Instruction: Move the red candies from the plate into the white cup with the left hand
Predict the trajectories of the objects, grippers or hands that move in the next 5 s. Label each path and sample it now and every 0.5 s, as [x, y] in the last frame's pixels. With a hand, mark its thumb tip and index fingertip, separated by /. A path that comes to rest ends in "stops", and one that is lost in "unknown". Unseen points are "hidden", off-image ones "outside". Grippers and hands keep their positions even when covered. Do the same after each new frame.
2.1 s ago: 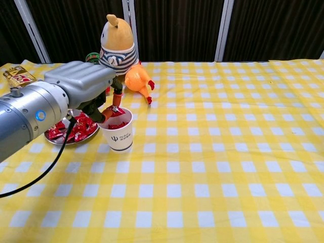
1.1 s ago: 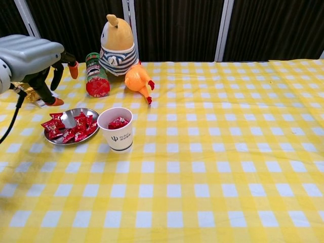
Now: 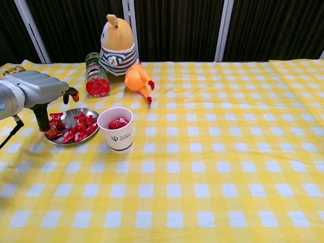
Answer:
red wrapped candy: [55, 133] [55, 133] [54, 134] [52, 134] [45, 139] [42, 150] stops
red wrapped candy: [53, 125] [53, 125] [53, 126] [53, 127] [54, 128] [53, 120] [53, 104] [72, 101] [102, 114] [108, 119] [109, 120]
red wrapped candy: [69, 135] [69, 135] [69, 133] [66, 132] [65, 128] [60, 116] [62, 99] [81, 95] [109, 108] [116, 115] [118, 114]
red wrapped candy: [81, 120] [81, 120] [76, 122] [73, 123] [72, 124] [67, 117] [69, 101] [89, 98] [116, 111] [122, 115] [124, 117]
left robot hand: [55, 133]/[77, 101] [65, 139]/[85, 111] [69, 141]/[84, 120] [66, 139]/[77, 123] [69, 131]/[73, 125] [67, 119]/[70, 118] [69, 102]/[71, 102] [87, 99]/[91, 99] [115, 112]/[118, 111] [119, 116]/[124, 111] [115, 115]/[126, 98]

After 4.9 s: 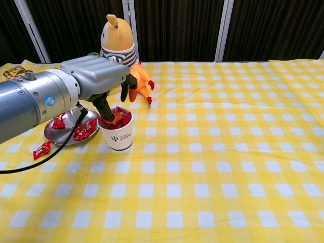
red wrapped candy: [42, 150] [42, 150] [42, 150] [42, 150] [43, 150] [43, 151] [43, 151] [42, 152] [42, 155] [50, 149] [74, 120]
left robot hand: [121, 116]/[132, 101] [87, 107]/[100, 85] [40, 130]/[54, 109] [29, 149]/[43, 131] [34, 156]/[49, 139] [38, 156]/[49, 144] [35, 154]/[45, 143] [33, 156]/[43, 146] [37, 159]/[43, 152] [47, 152]/[50, 146] [71, 123]/[74, 116]

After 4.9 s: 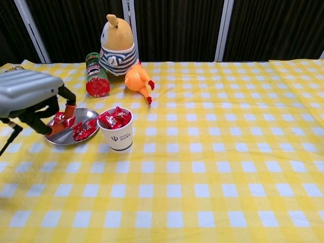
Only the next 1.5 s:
red wrapped candy: [67, 122] [101, 110] [108, 114] [114, 117]
left robot hand: [64, 126]/[67, 119] [97, 112]/[100, 105] [102, 112]/[109, 99] [106, 112]/[116, 94]

